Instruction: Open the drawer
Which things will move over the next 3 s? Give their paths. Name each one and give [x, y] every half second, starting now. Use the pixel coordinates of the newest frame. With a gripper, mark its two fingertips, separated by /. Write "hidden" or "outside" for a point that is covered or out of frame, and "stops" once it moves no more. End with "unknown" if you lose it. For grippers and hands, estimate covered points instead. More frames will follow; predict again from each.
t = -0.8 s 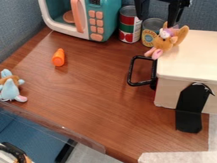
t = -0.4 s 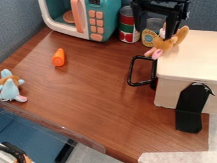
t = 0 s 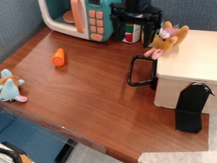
wooden drawer with red front: [179, 72] [179, 72] [179, 72] [179, 72] [176, 72] [157, 71] [139, 70]
black robot gripper: [120, 41]/[146, 47] [106, 62]/[129, 67] [110, 72]/[132, 76] [114, 79]/[136, 81] [119, 83]/[130, 84] [105, 82]/[110, 82] [88, 79]/[93, 80]

